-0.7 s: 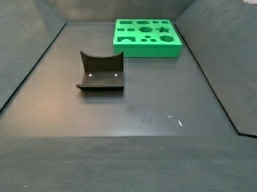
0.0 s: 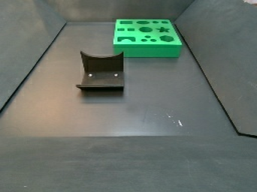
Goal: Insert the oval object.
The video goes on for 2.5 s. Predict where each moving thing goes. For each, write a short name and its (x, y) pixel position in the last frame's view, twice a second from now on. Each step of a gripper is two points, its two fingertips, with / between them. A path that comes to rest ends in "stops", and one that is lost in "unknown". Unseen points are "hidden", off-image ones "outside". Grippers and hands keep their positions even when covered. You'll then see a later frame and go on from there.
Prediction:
blue oval peg: hidden (142, 5) (143, 9) (144, 11) (144, 12) (143, 14)
robot gripper: outside outside outside (146, 9)/(145, 6) (144, 11)/(144, 9) (142, 14)/(143, 11)

